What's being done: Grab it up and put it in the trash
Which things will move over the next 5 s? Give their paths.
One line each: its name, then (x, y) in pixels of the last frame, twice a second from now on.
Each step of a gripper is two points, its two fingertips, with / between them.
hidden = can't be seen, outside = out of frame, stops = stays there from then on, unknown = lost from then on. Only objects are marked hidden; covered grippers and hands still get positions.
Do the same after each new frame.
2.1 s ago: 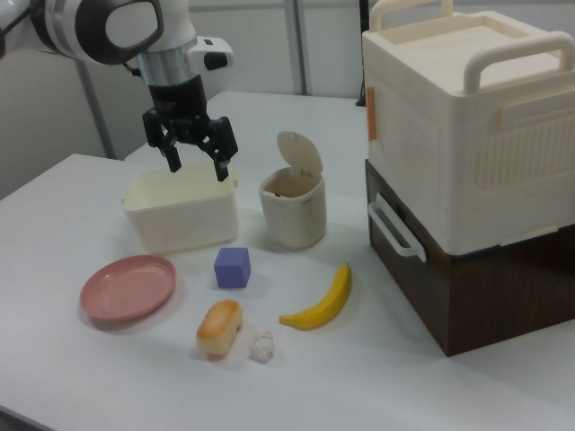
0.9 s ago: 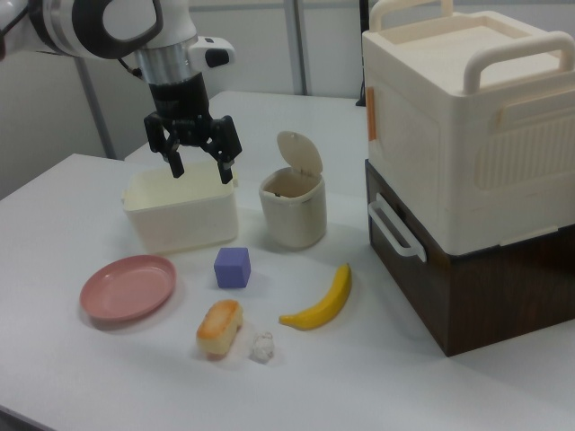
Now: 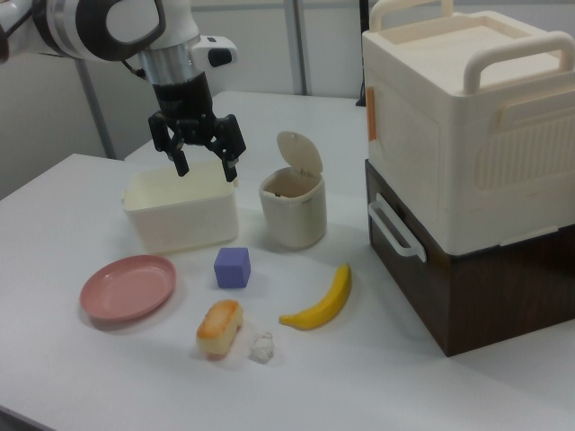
crumpled white paper ball: (261, 347) (261, 347) (261, 347) (261, 347) (261, 347) (261, 347) (261, 347) (261, 347) (261, 347) (261, 347) (264, 328)
gripper: (231, 179)/(187, 174) (232, 181)/(188, 176) (232, 182)/(187, 177) (232, 181)/(188, 177) (233, 188)/(188, 183) (241, 232)/(197, 227) (266, 283)/(221, 278) (282, 321)/(236, 319) (283, 335)/(237, 336) (292, 342)/(246, 344) (294, 355)/(251, 357)

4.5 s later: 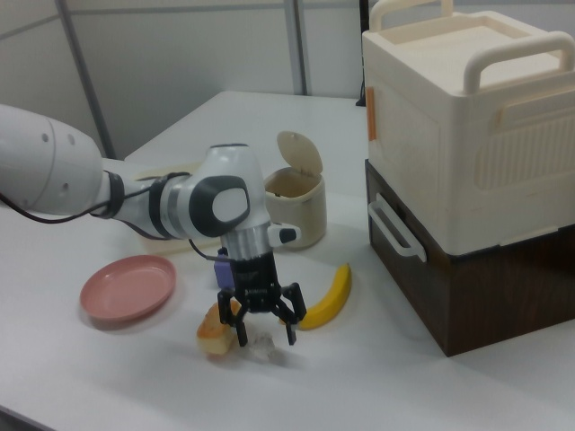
crumpled white paper ball: (261, 347) (264, 327) (267, 307) (270, 287) (244, 235) (215, 181) (230, 170) (249, 163) (266, 161) (280, 169) hidden
gripper: (292, 343)/(247, 345) (294, 355)/(250, 357) (278, 356)/(267, 357) (282, 306)/(274, 306) (258, 243)/(251, 242) (224, 192)/(217, 191) (240, 168)/(234, 167) (254, 171)/(248, 170) (278, 170)/(273, 169) (295, 176)/(289, 175) (306, 178)/(282, 176)

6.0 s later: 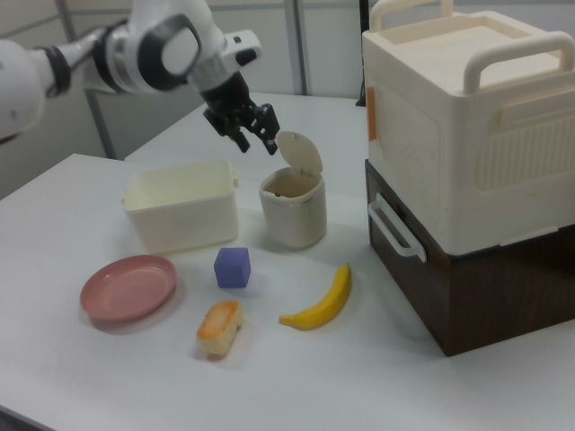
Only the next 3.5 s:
gripper: (273, 151)/(247, 150) (232, 156)/(204, 153) (221, 184)/(187, 178) (230, 189)/(190, 183) (238, 189)/(196, 178) (233, 170)/(194, 157) (226, 173)/(187, 159) (210, 180)/(172, 166)

